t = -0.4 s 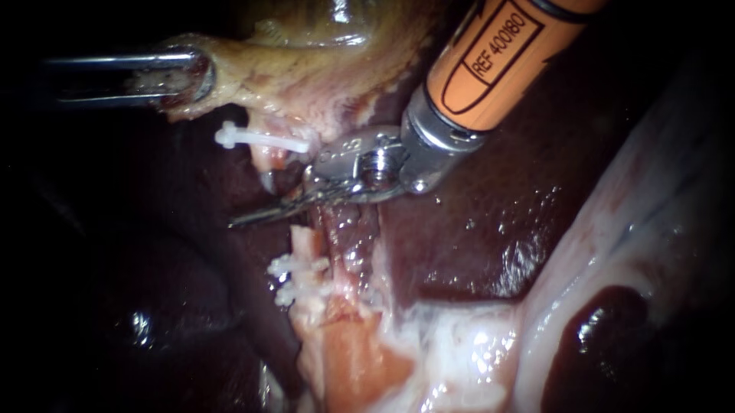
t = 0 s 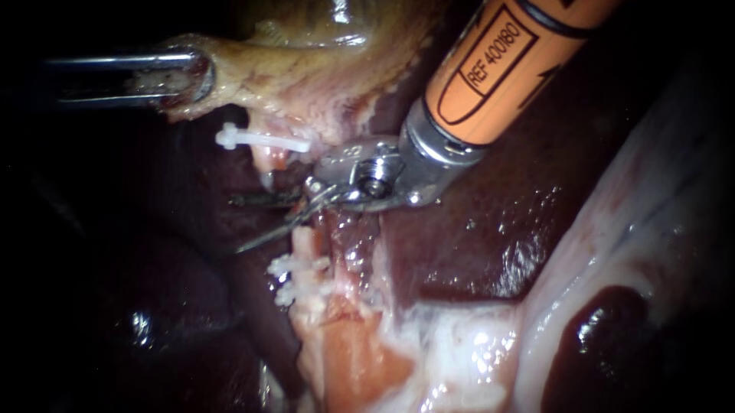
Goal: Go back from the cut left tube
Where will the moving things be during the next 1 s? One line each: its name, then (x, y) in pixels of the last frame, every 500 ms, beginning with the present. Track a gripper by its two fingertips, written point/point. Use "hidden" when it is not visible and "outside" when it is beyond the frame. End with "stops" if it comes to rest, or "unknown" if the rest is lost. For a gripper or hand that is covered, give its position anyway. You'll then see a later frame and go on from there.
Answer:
right gripper: (230, 200)/(234, 254) (280, 233)/(285, 290) (431, 205)/(443, 273)

